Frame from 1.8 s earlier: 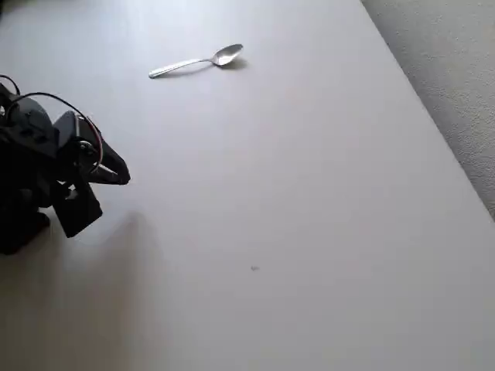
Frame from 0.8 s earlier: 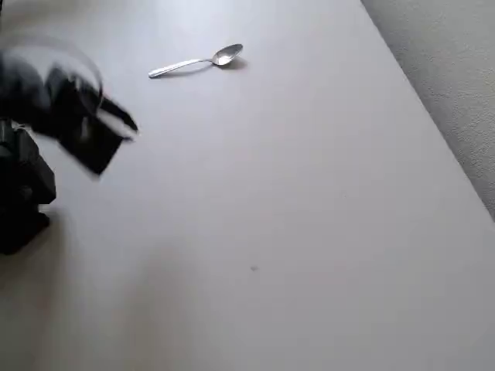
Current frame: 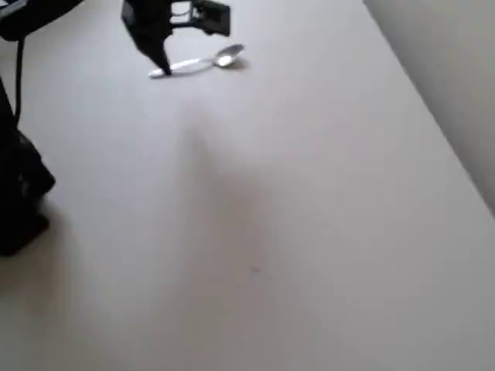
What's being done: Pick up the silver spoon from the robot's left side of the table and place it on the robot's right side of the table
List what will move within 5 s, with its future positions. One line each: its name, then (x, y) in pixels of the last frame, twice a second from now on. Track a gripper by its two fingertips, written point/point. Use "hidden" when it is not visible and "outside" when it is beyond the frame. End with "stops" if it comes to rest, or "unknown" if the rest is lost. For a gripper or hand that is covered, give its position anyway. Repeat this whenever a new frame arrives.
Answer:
silver spoon: (199, 61) (199, 61) (199, 62) (199, 58) (200, 54) (238, 123) (256, 260) (248, 268) (239, 298) (241, 294) (242, 277)
black robot gripper: (169, 75)/(161, 56) (182, 80)/(176, 59) (194, 86)/(191, 62) (195, 73)/(193, 57) (196, 60)/(194, 52) (233, 127)/(233, 119) (244, 259)/(247, 250) (242, 270)/(244, 261) (236, 305)/(237, 294) (239, 300)/(239, 289) (241, 282)/(240, 272)

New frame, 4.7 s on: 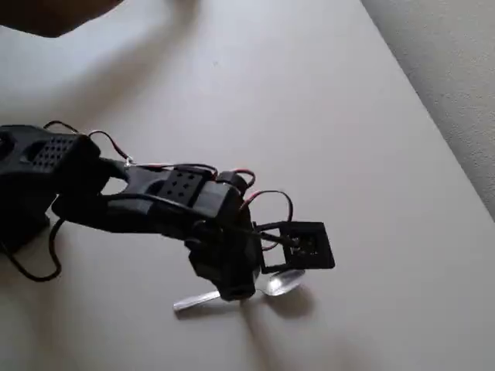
silver spoon: (241, 291) (242, 267) (243, 260) (252, 252) (240, 261) (237, 271) stops
black robot gripper: (241, 298)/(240, 287) (241, 272)/(241, 262) (241, 267)/(241, 257) (233, 261)/(235, 249) (210, 267)/(213, 252) (170, 242)/(178, 220) (172, 145)/(176, 124) (125, 132)/(129, 123) (116, 155)/(119, 151) (125, 184)/(128, 179) (125, 184)/(128, 179)

